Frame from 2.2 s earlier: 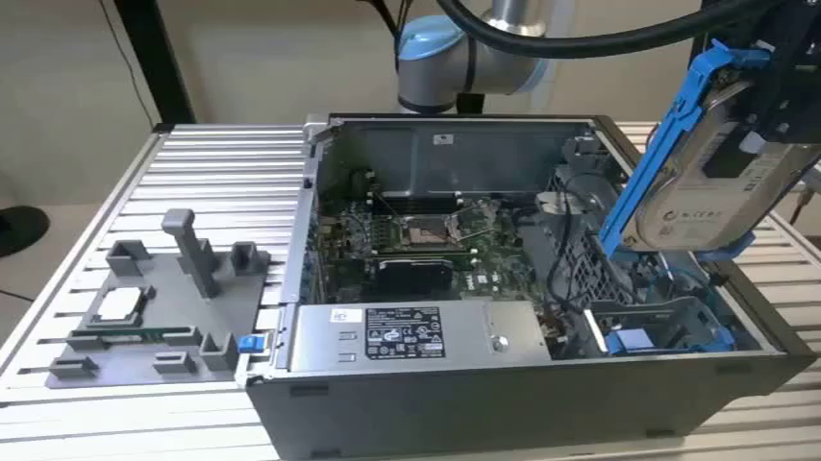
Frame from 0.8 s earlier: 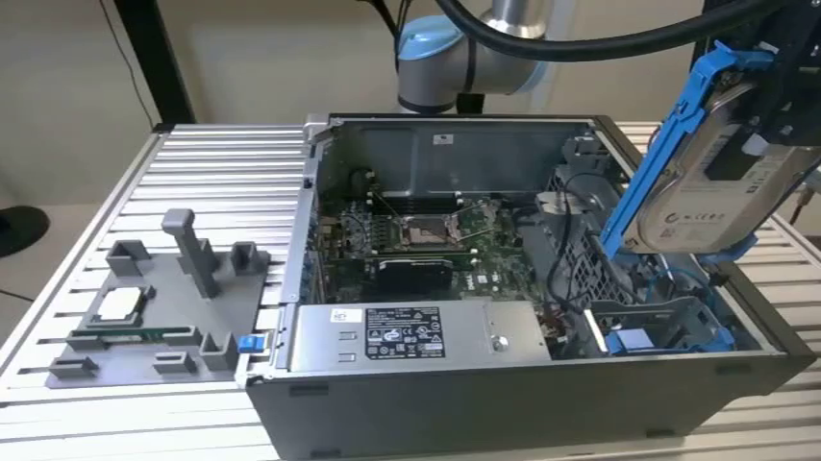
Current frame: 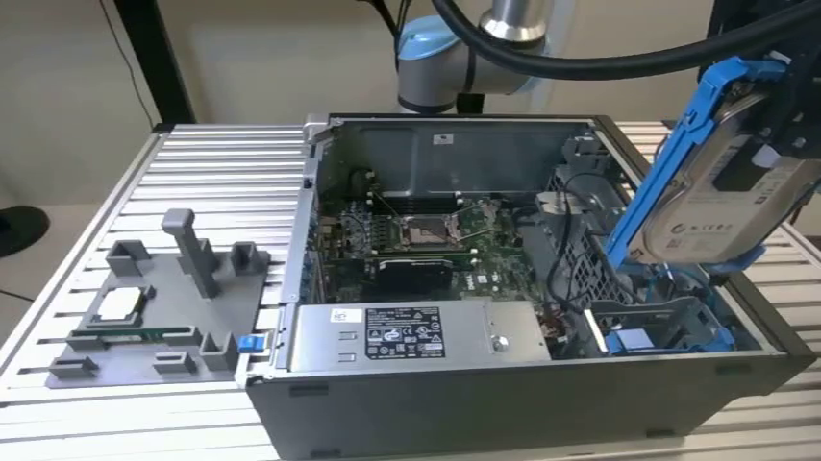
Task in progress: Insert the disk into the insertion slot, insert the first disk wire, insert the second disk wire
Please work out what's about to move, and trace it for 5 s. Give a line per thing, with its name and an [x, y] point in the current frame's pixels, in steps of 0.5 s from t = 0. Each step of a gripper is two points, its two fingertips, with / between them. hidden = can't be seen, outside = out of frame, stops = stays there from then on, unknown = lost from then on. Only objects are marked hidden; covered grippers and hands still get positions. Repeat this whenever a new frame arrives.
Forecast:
hard disk in blue caddy: [732, 172] [733, 182] [731, 190] [727, 198] [725, 206] [726, 214] [728, 222] [728, 230] [721, 240] [713, 247] [708, 251]
gripper: [717, 177]/[717, 177] [717, 188]/[717, 188] [714, 196]/[714, 196] [713, 203]/[713, 203] [710, 209]/[710, 209] [707, 216]/[707, 216] [714, 222]/[714, 222] [715, 231]/[715, 231] [709, 238]/[709, 238] [702, 245]/[702, 245] [694, 251]/[694, 251]

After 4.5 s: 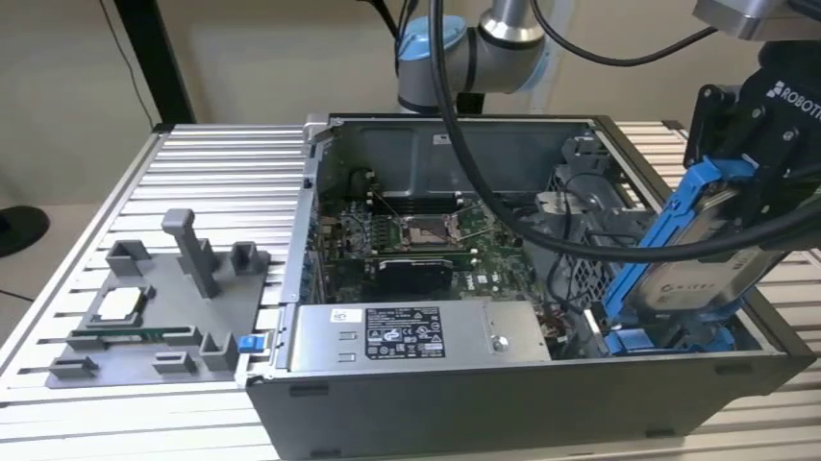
hard disk in blue caddy: [713, 247] [708, 251] [704, 255] [702, 258] [700, 260] [699, 263] [697, 267] [694, 270] [690, 276] [686, 282] [681, 288]
gripper: [702, 245]/[702, 245] [694, 251]/[694, 251] [689, 251]/[689, 251] [688, 253]/[688, 253] [687, 256]/[687, 256] [687, 258]/[687, 258] [685, 260]/[685, 260] [683, 263]/[683, 263] [679, 268]/[679, 268] [673, 275]/[673, 275] [669, 281]/[669, 281]

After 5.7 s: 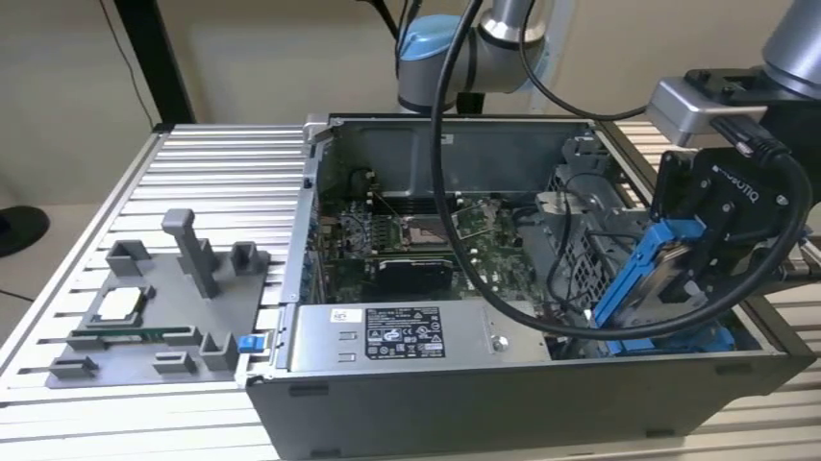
hard disk in blue caddy: [675, 297] [661, 314] [647, 331] [633, 348] stops
gripper: [665, 286]/[665, 286] [665, 287]/[665, 287] [647, 241]/[703, 319] [654, 229]/[713, 308] [654, 213]/[713, 289] [648, 203]/[704, 274] [642, 200]/[696, 270] [637, 200]/[689, 268] [635, 202]/[685, 270] [650, 244]/[650, 244] [649, 244]/[649, 244]

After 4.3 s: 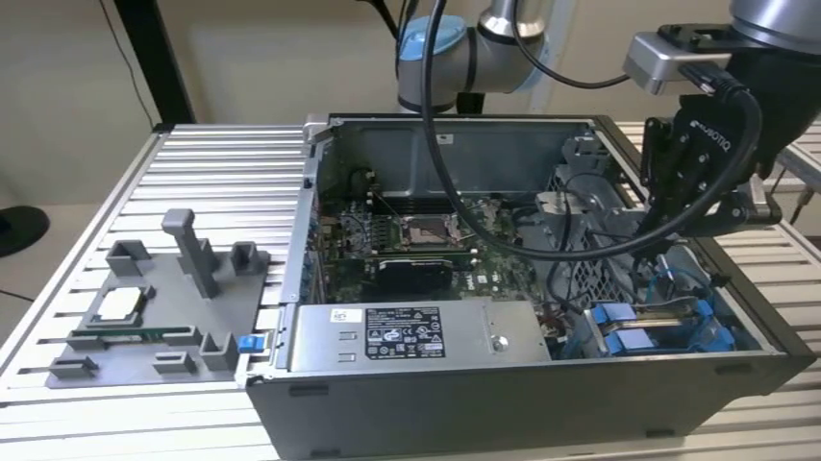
gripper: [650, 244]/[650, 244] [650, 244]/[650, 244] [648, 245]/[648, 245] [648, 245]/[648, 245] [632, 203]/[681, 271] [631, 202]/[679, 270] [630, 199]/[676, 268] [635, 217]/[660, 255] [643, 241]/[643, 241] [652, 257]/[652, 257] [659, 267]/[659, 267]

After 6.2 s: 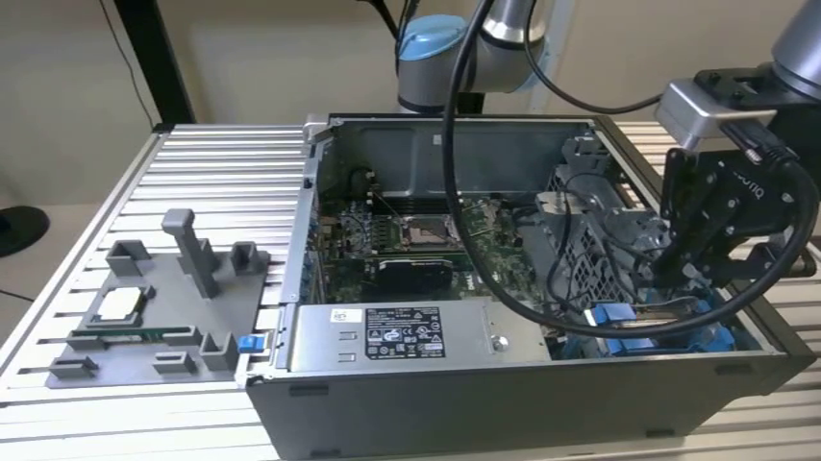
gripper: [668, 275]/[668, 275] [675, 277]/[675, 277] [683, 278]/[683, 278] [686, 278]/[686, 278] [684, 284]/[684, 284] [682, 288]/[682, 288] [681, 290]/[681, 290] stops

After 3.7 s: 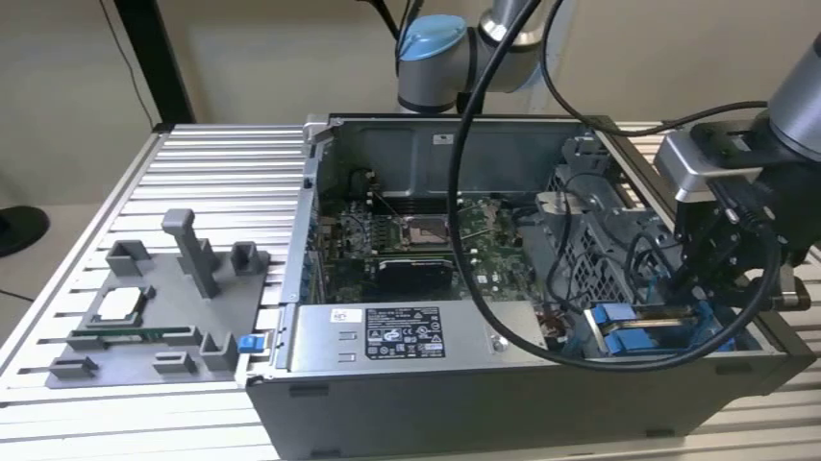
gripper: [682, 292]/[682, 292] [681, 293]/[681, 293] [681, 295]/[681, 295] [681, 295]/[681, 295] [680, 294]/[680, 294] [680, 295]/[680, 295] [679, 296]/[679, 296] [676, 300]/[676, 300] [674, 303]/[674, 303] [673, 304]/[673, 304] [668, 283]/[687, 319]

